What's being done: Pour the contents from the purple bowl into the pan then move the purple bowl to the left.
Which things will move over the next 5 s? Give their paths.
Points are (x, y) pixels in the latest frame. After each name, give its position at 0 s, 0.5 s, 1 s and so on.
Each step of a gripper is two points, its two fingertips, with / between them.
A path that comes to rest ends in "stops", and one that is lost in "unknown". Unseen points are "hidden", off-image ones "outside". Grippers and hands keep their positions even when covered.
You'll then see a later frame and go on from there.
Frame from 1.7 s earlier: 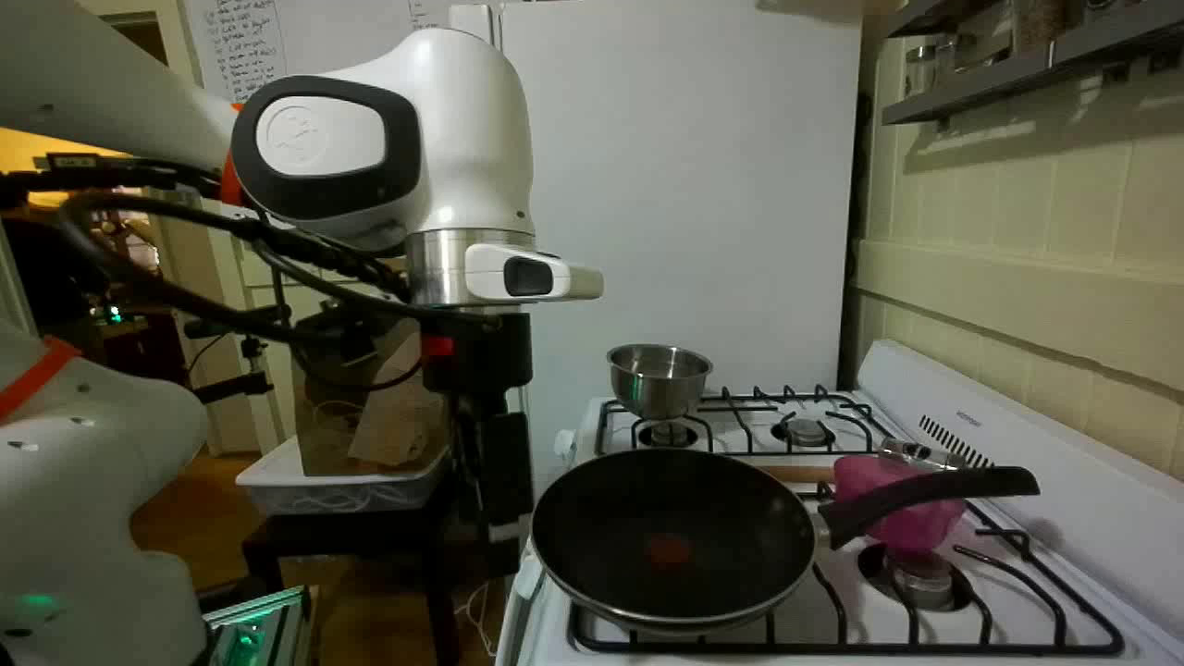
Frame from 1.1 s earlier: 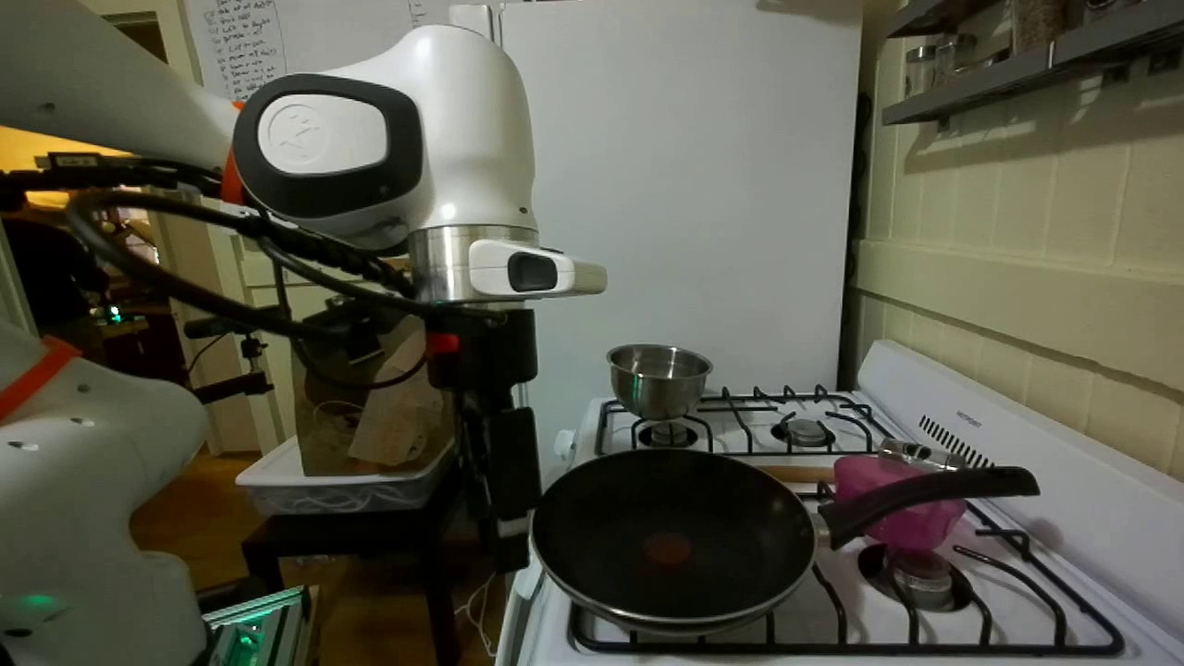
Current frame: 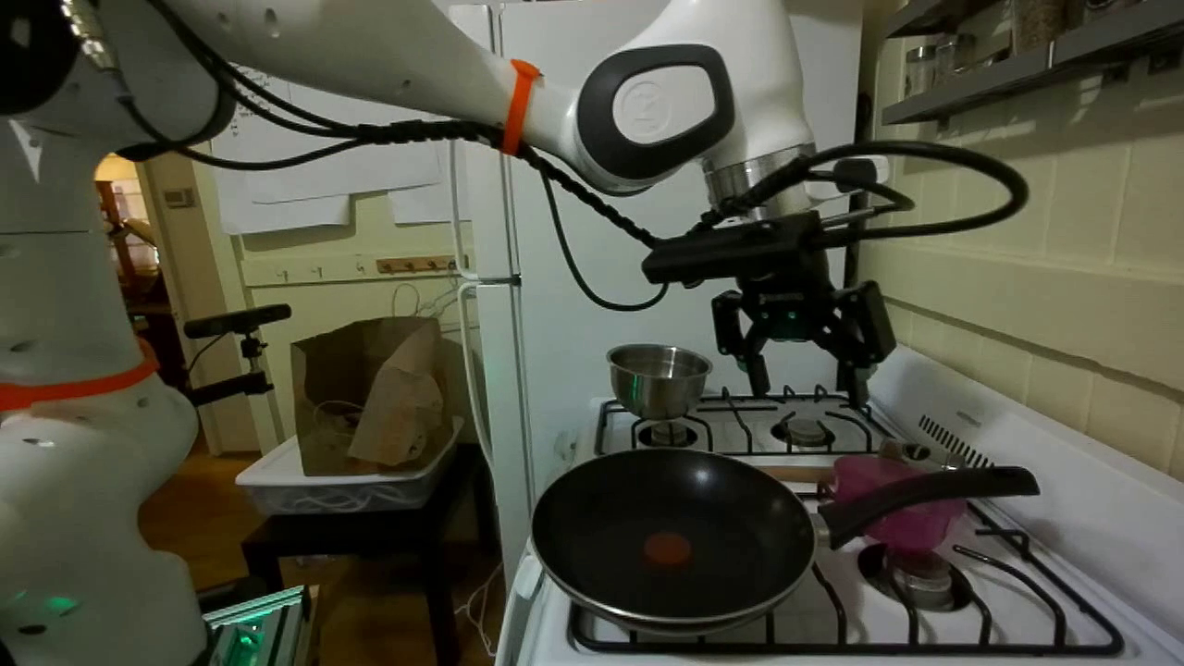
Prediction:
purple plastic bowl: (899, 501) (899, 501) (899, 501) (899, 498) (901, 480) (902, 462) (830, 409) (739, 346) (711, 344) (688, 345) (649, 324)
gripper: (859, 405)/(767, 396) (892, 429)/(801, 415) (897, 456)/(814, 439) (883, 481)/(828, 466) (866, 484)/(844, 477) (855, 446)/(851, 445) (806, 368)/(803, 368) (715, 332)/(713, 332) (704, 335)/(702, 335) (678, 330)/(678, 330) (645, 306)/(644, 305)

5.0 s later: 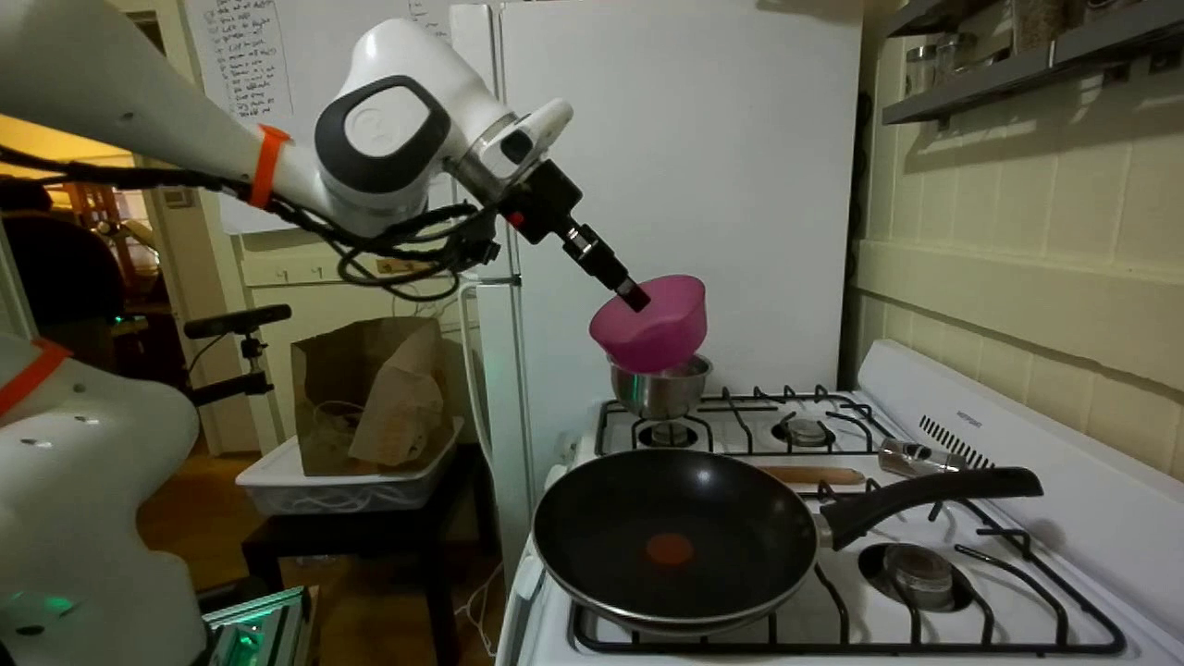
purple plastic bowl: (649, 324) (666, 271) (684, 218) (708, 193) (702, 144) (680, 93) (662, 60) (663, 44) (663, 25) (666, 12) (676, 12)
gripper: (645, 306)/(644, 305) (640, 317)/(639, 317) (657, 220)/(655, 220) (688, 195)/(687, 195) (685, 155)/(684, 156) (657, 130)/(657, 131) (641, 91)/(641, 93) (656, 77)/(656, 79) (652, 63)/(652, 65) (652, 36)/(652, 38) (661, 31)/(661, 32)

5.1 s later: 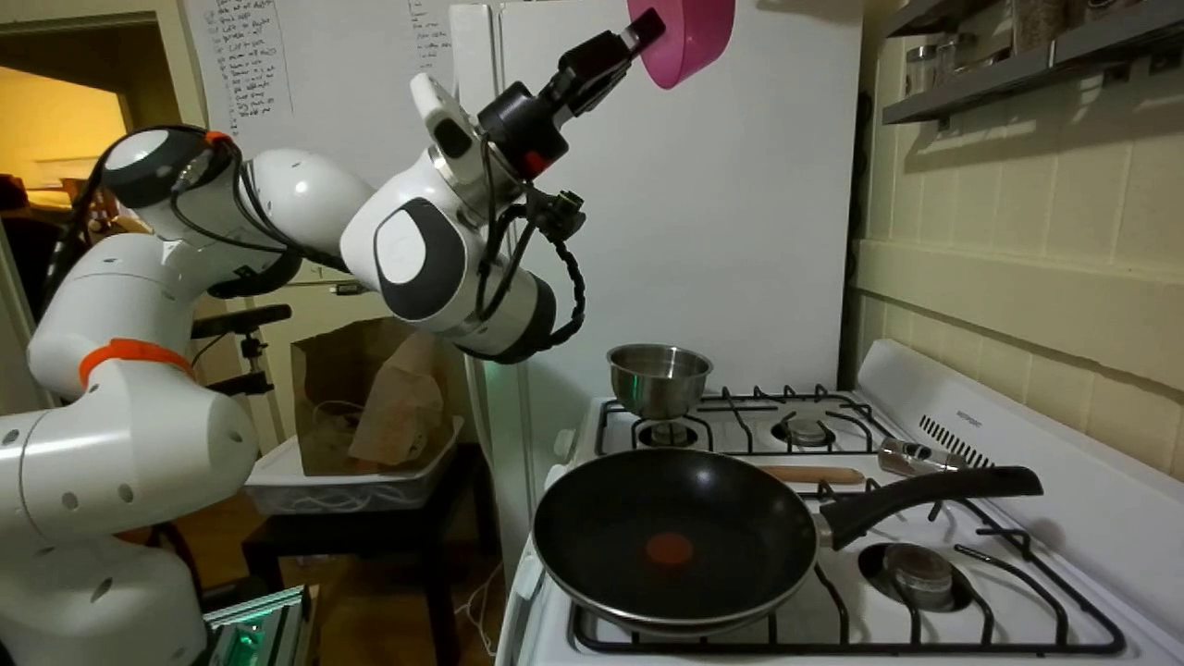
purple plastic bowl: (679, 13) (686, 20) (696, 33) (705, 46) (714, 60) (759, 137) (764, 240) (754, 246) (757, 264) (766, 301) (777, 344)
gripper: (662, 29)/(662, 31) (661, 26)/(661, 27) (661, 25)/(660, 26) (673, 50)/(672, 50) (682, 76)/(681, 77) (719, 151)/(717, 152) (726, 256)/(723, 257) (703, 246)/(700, 247) (709, 261)/(706, 262) (708, 323)/(706, 324) (715, 373)/(713, 374)

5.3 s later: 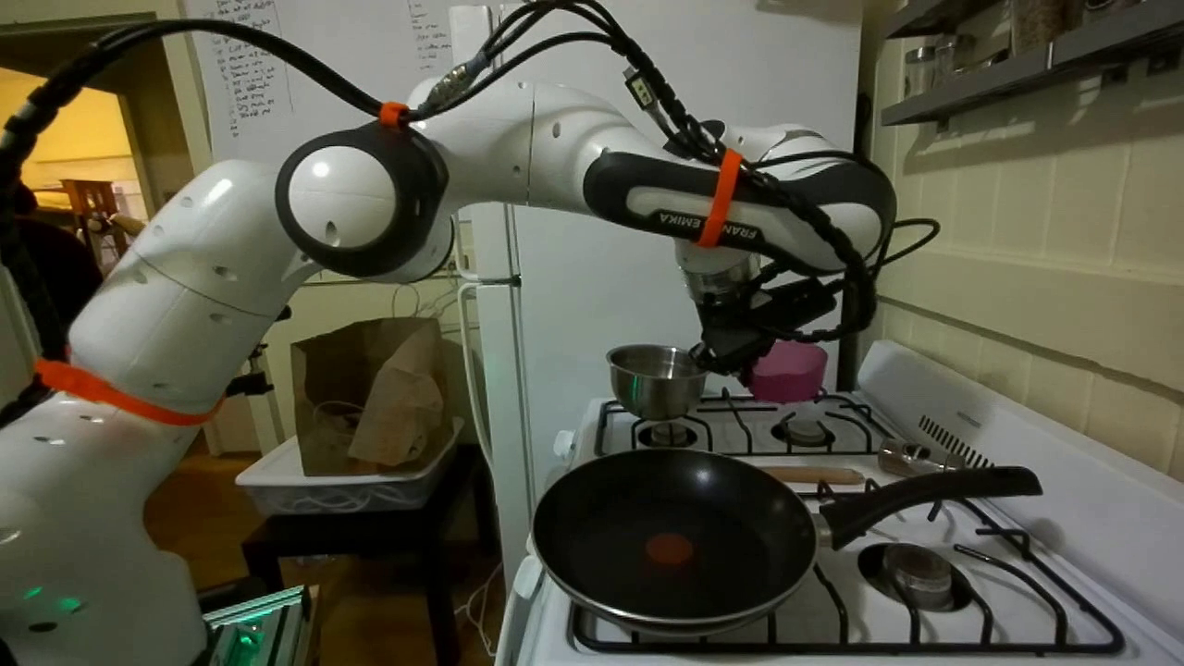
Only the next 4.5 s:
purple plastic bowl: (783, 366) (791, 363) (760, 387) (763, 394) (764, 393) (766, 398) (771, 410) (778, 429) stops
gripper: (747, 382)/(744, 384) (766, 374)/(764, 375) (733, 406)/(731, 408) (734, 412)/(733, 413) (741, 407)/(739, 409) (733, 417)/(731, 418) (747, 414)/(733, 425) (758, 372)/(722, 404) (764, 349)/(719, 383) (752, 299)/(693, 329)

